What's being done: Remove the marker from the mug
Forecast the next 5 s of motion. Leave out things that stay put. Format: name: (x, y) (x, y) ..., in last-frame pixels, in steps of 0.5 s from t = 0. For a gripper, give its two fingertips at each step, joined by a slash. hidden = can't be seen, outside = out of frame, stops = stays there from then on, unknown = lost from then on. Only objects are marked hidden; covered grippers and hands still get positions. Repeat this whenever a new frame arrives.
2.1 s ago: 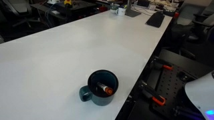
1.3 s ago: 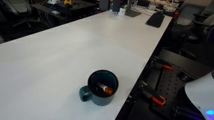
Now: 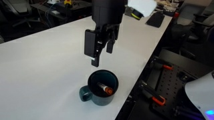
orange Expo marker: (104, 88) (104, 88) (104, 88) (104, 87) (104, 86) (104, 84) (104, 84) (106, 83) (106, 80) (107, 78) (108, 80)
dark teal mug: (101, 88) (101, 88) (101, 88) (102, 88) (103, 87) (104, 86) (105, 86) (105, 87) (106, 87) (109, 81) (109, 81)
gripper: (108, 53)/(96, 65) (109, 66)/(95, 76) (102, 67)/(86, 80) (105, 71)/(85, 85) (111, 85)/(96, 97) (107, 91)/(100, 97) (107, 92)/(101, 97) (107, 92)/(101, 98) (110, 88)/(105, 94) (112, 83)/(108, 90) (107, 72)/(103, 83)

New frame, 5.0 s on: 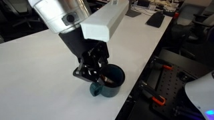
orange Expo marker: (108, 80) (107, 78) (107, 78) (108, 78) (108, 78) (107, 79) (107, 79) (107, 78) (107, 78) (105, 76) (103, 74)
dark teal mug: (109, 81) (109, 81) (109, 81) (109, 81) (109, 81) (109, 81) (109, 81) (108, 82) (108, 82) (107, 80) (105, 77)
gripper: (107, 72)/(103, 83) (104, 55)/(96, 75) (103, 58)/(96, 78) (105, 62)/(100, 84) (107, 64)/(108, 86) (109, 64)/(112, 83) (112, 61)/(115, 77) (106, 68)/(112, 84) (104, 73)/(111, 88) (103, 72)/(108, 86) (100, 68)/(102, 80)

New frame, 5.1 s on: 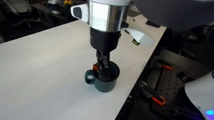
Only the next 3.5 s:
orange Expo marker: (102, 73) (102, 71) (103, 69) (102, 69) (96, 47) (99, 20) (116, 28) (126, 45)
dark teal mug: (104, 76) (105, 72) (105, 71) (106, 72) stops
gripper: (100, 67)/(101, 78) (99, 65)/(99, 71) (100, 64)/(100, 68) (98, 64)/(98, 68) (89, 40)/(89, 44) (91, 9)/(89, 12) (113, 22)/(111, 24) (123, 42)/(121, 44)

